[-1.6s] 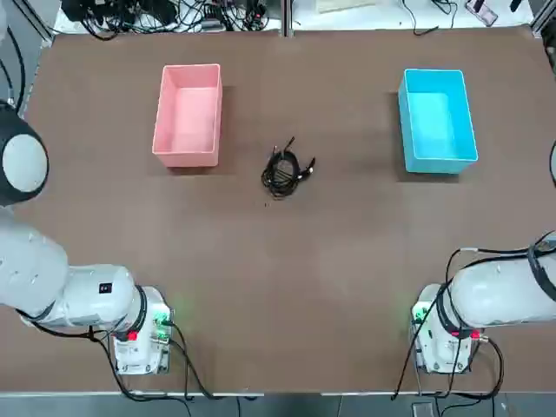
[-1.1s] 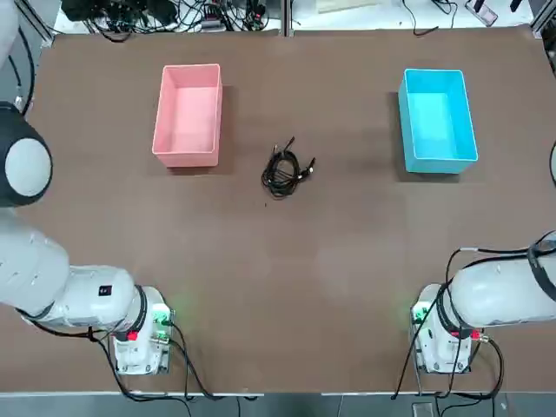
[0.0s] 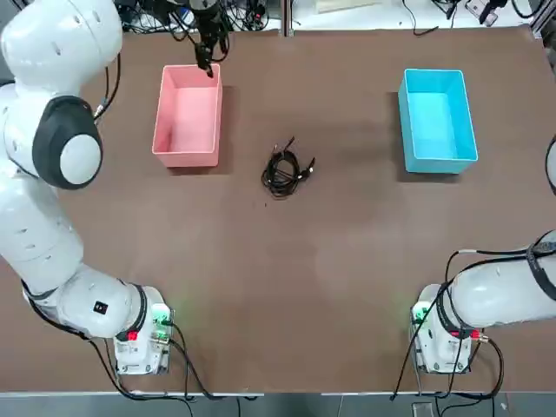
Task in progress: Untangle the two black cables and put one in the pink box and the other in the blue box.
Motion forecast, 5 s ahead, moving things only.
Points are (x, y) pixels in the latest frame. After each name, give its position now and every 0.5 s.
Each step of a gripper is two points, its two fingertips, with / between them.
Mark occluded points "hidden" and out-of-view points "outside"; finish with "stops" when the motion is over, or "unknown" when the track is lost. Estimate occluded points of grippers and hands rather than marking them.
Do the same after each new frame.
coiled black cable: (281, 171) (281, 171) (281, 171) (281, 171) (281, 171) (281, 171) (282, 171) (278, 153) (273, 119) (280, 106) (291, 110)
thin black cable: (288, 177) (288, 177) (288, 177) (288, 177) (288, 177) (288, 177) (288, 177) (284, 159) (278, 125) (286, 111) (297, 116)
left gripper: (210, 77)/(208, 70) (247, 100)/(247, 92) (273, 122)/(274, 115) (284, 143)/(285, 136) (284, 159)/(285, 150) (283, 164)/(284, 154) (283, 161)/(285, 156) (278, 140)/(280, 137) (271, 103)/(273, 100) (277, 88)/(280, 86) (289, 92)/(291, 90)
right gripper: (448, 18)/(481, 23) (427, 31)/(458, 40) (410, 42)/(439, 53) (398, 48)/(426, 61) (392, 53)/(420, 67) (390, 56)/(416, 70) (389, 56)/(416, 70) (388, 56)/(414, 71) (381, 56)/(407, 73) (368, 59)/(391, 78) (352, 62)/(373, 85)

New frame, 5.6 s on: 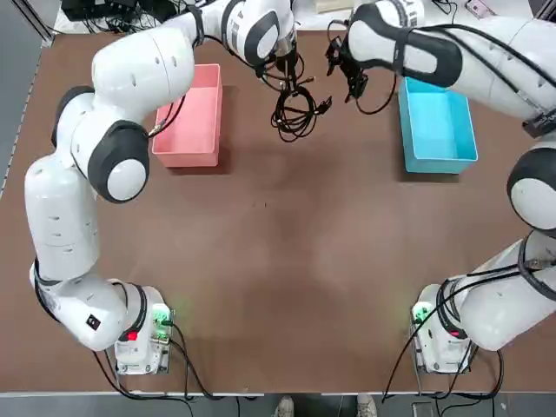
coiled black cable: (295, 110) (295, 109) (295, 108) (295, 104) (286, 103) (277, 101) (268, 99) (222, 88) (187, 102) (186, 118) (186, 117)
thin black cable: (301, 116) (301, 115) (301, 114) (301, 110) (323, 101) (345, 92) (367, 83) (434, 83) (464, 87) (450, 102) (446, 108)
left gripper: (292, 92)/(295, 89) (293, 90)/(295, 88) (292, 89)/(295, 86) (291, 84)/(294, 82) (282, 83)/(285, 80) (274, 81)/(276, 78) (265, 79)/(268, 76) (221, 70)/(223, 67) (186, 84)/(189, 82) (182, 99)/(187, 96) (160, 76)/(175, 72)
right gripper: (328, 76)/(346, 102) (316, 89)/(333, 116) (316, 95)/(330, 117) (321, 103)/(324, 108) (343, 90)/(347, 94) (365, 77)/(369, 80) (387, 64)/(392, 67) (452, 57)/(456, 59) (478, 57)/(482, 59) (460, 74)/(464, 75) (450, 71)/(461, 72)

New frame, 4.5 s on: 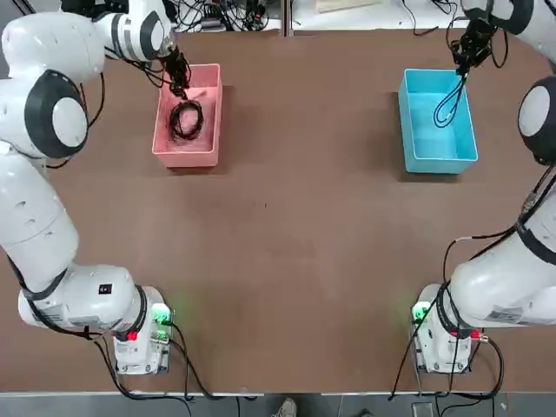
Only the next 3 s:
thin black cable: (450, 102) (446, 108) (441, 114) (437, 121) stops
left gripper: (182, 99)/(187, 96) (160, 76)/(175, 72) (138, 53)/(164, 48) (116, 30)/(153, 24) (103, 27)/(140, 25) (94, 24)/(132, 23) (92, 24)/(130, 23)
right gripper: (460, 74)/(464, 75) (450, 71)/(461, 72) (440, 69)/(458, 70) (430, 66)/(455, 67) (447, 40)/(477, 41) (463, 19)/(497, 19) (467, 11)/(503, 10)

